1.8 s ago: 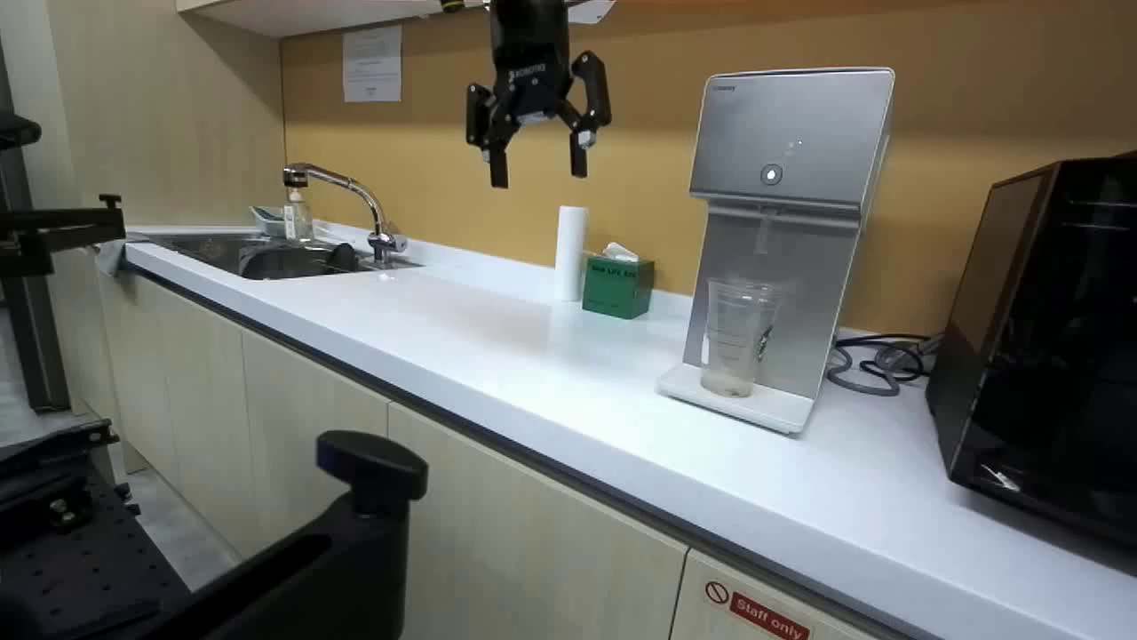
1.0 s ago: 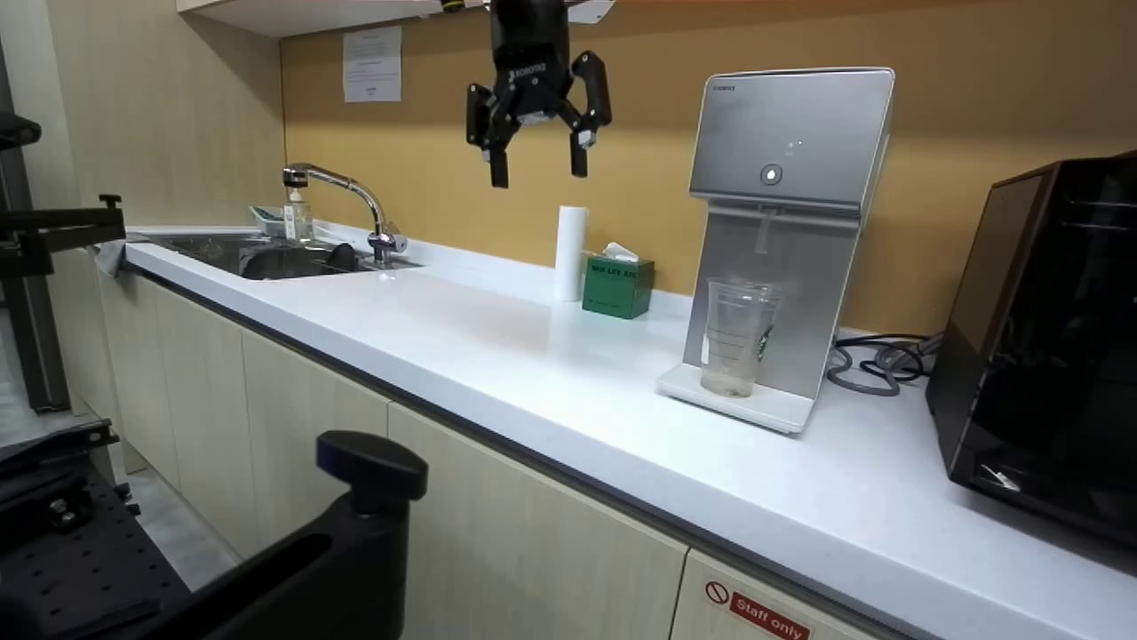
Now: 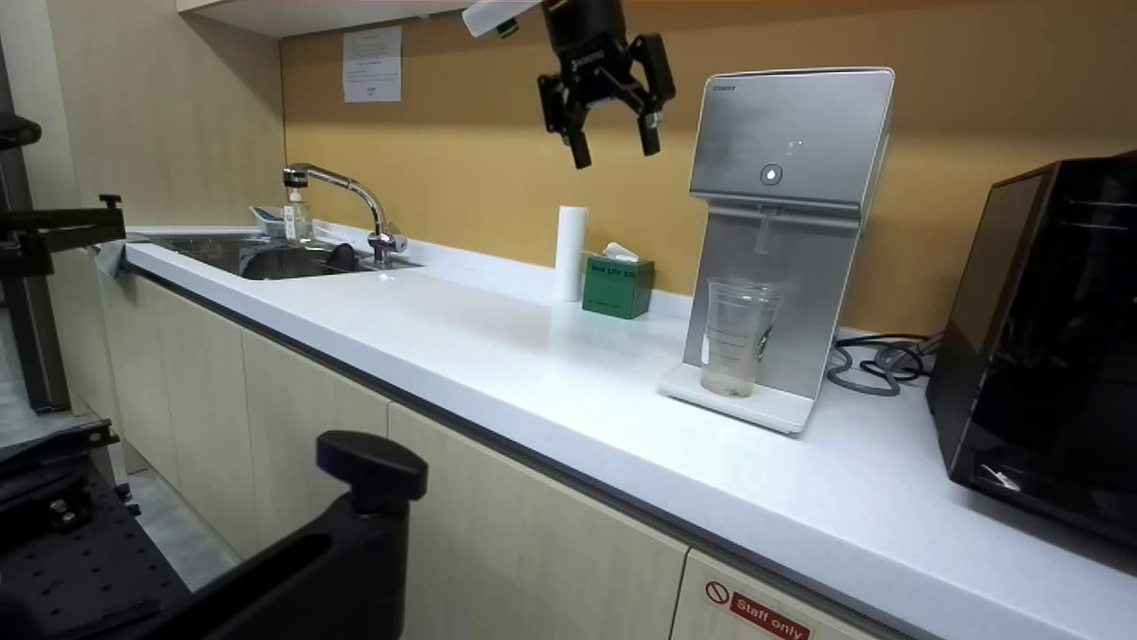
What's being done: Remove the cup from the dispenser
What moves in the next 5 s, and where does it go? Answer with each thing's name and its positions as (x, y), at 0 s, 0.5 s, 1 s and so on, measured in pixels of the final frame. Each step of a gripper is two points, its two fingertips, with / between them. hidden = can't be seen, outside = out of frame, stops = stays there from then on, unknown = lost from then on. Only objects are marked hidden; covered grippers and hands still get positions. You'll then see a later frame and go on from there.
gripper: (653, 153)/(589, 167) (750, 129)/(681, 151) (771, 132)/(700, 157) (782, 150)/(710, 173) (770, 169)/(696, 189) (767, 185)/(694, 200) (765, 238)/(702, 236) (785, 254)/(722, 249) (784, 275)/(722, 267) (777, 286)/(717, 276) (789, 286)/(727, 279)

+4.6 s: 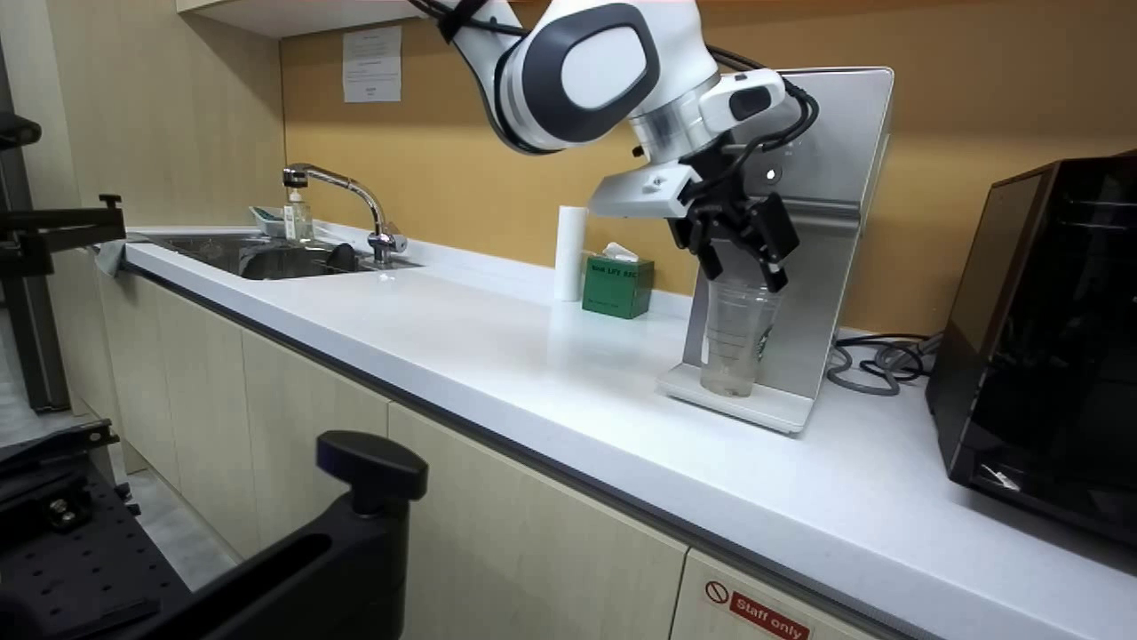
clear plastic Starbucks cup: (737, 336) (747, 339) (757, 341) (764, 343) (764, 343) (764, 343) (764, 343) (761, 342) (748, 344) (673, 360) (616, 362)
gripper: (779, 287)/(718, 278) (792, 286)/(730, 279) (803, 280)/(741, 275) (813, 279)/(749, 274) (845, 280)/(776, 275) (850, 297)/(781, 290) (830, 310)/(786, 304) (799, 319)/(790, 317) (789, 305)/(786, 304) (712, 341)/(708, 340) (656, 328)/(653, 327)

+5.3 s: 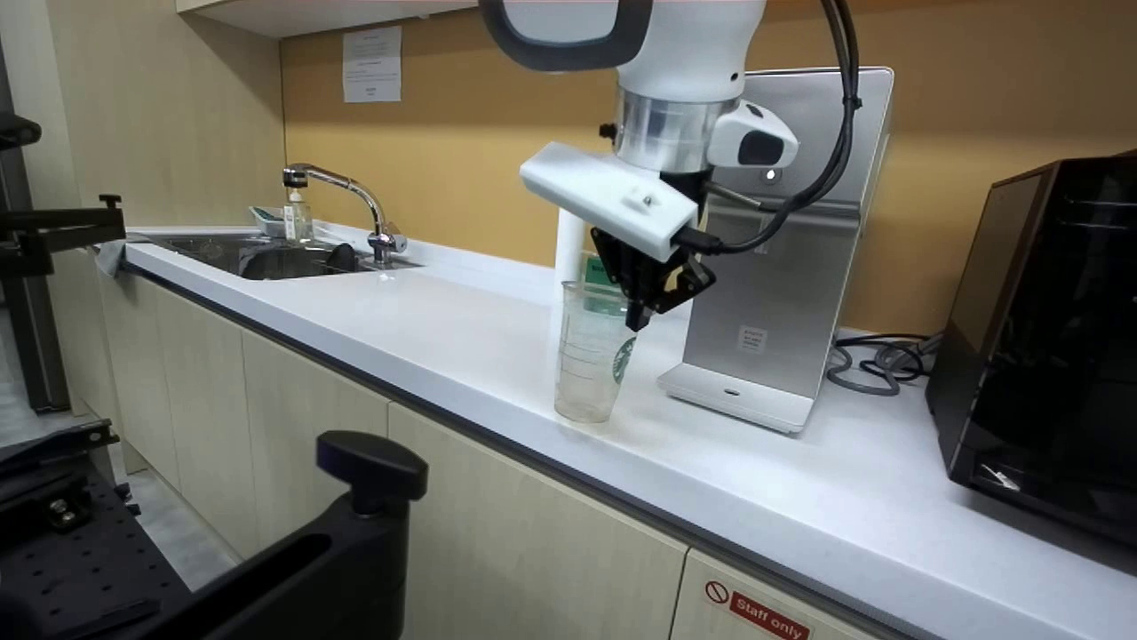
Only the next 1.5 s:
gripper: (639, 329)/(636, 328) (638, 334)/(635, 332) (653, 336)/(632, 323) (692, 325)/(632, 300)

